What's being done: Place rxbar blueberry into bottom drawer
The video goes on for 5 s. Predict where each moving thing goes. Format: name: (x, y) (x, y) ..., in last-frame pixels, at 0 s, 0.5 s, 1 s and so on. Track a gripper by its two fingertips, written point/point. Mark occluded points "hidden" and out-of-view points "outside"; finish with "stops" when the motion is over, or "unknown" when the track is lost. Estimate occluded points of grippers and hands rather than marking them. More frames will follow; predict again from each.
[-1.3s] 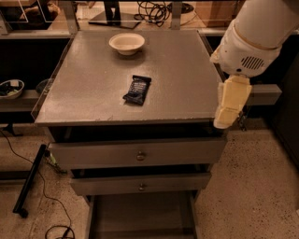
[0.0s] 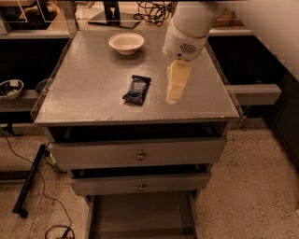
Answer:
robot gripper with yellow fingers: (172, 102)/(164, 51) (173, 102)/(165, 51) (167, 98)/(160, 53) (160, 96)/(155, 55) (158, 98)/(154, 59) (155, 101)/(152, 63) (151, 104)/(148, 65) (144, 104)/(142, 66) (140, 103)/(139, 67) (139, 105)/(138, 69) (136, 106)/(135, 71)

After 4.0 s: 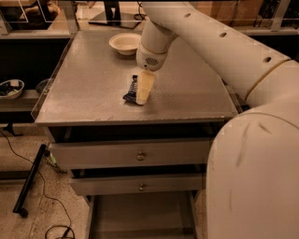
dark blue rxbar snack bar: (137, 90) (137, 90) (137, 90) (137, 90) (137, 90) (138, 89) (138, 89) (138, 89) (139, 89) (144, 85) (149, 80)
robot gripper with yellow fingers: (140, 103)/(139, 67) (139, 105)/(138, 69) (136, 106)/(135, 71) (134, 108)/(133, 73) (132, 107)/(132, 76) (132, 102)/(131, 86) (131, 100)/(131, 91) (131, 100)/(131, 92) (132, 100)/(131, 92) (135, 93)/(134, 87) (139, 85)/(137, 80)

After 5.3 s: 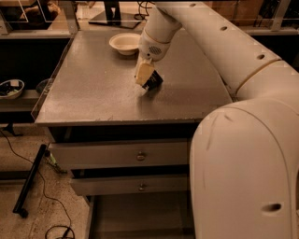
dark blue rxbar snack bar: (149, 79) (151, 74) (152, 70) (156, 67) (168, 67) (178, 71) (188, 76) (196, 83) (202, 95) (209, 107) (208, 118)
robot gripper with yellow fingers: (139, 84)/(137, 78) (143, 74)/(141, 69) (147, 64)/(144, 60) (153, 57)/(150, 53) (165, 56)/(162, 52) (176, 59)/(172, 55) (186, 62)/(183, 57) (194, 70)/(190, 65) (202, 82)/(197, 76) (209, 94)/(205, 88) (209, 105)/(204, 99)

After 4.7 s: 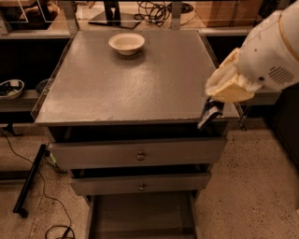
dark blue rxbar snack bar: (211, 112) (207, 121) (204, 130) (198, 144) (190, 162) (179, 177) (175, 183) (174, 187) (171, 190) (170, 193) (169, 196)
robot gripper with yellow fingers: (212, 98)/(207, 91) (208, 108)/(203, 102) (204, 119)/(199, 113) (198, 134)/(194, 128) (189, 152)/(185, 146) (178, 170)/(175, 165) (174, 177)/(171, 172) (173, 181)/(170, 176) (171, 185)/(167, 180) (169, 187)/(165, 183) (168, 190)/(165, 185)

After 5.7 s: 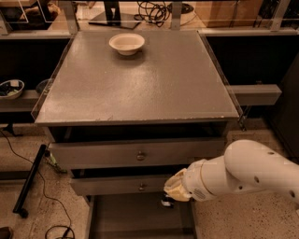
dark blue rxbar snack bar: (168, 199) (160, 205) (158, 207) (156, 211) (154, 214) (153, 216) (152, 219) (151, 222) (150, 226) (148, 227) (146, 227)
robot gripper with yellow fingers: (167, 193)/(164, 189) (160, 199)/(157, 195) (157, 201)/(154, 197) (155, 205)/(152, 201) (153, 208)/(151, 204) (152, 210)/(149, 206) (150, 212)/(148, 209) (150, 216)/(148, 212) (149, 220)/(147, 216) (147, 221)/(145, 218) (146, 221)/(144, 218)

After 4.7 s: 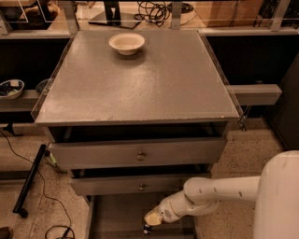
dark blue rxbar snack bar: (148, 228) (146, 226) (143, 225) (143, 224) (141, 224) (139, 222) (136, 221) (135, 222) stops
robot gripper with yellow fingers: (147, 222)/(144, 218) (145, 221)/(143, 217) (144, 221)/(142, 217) (144, 220)/(142, 216) (142, 220)/(140, 216) (140, 218)/(138, 214) (137, 217)/(136, 213) stops

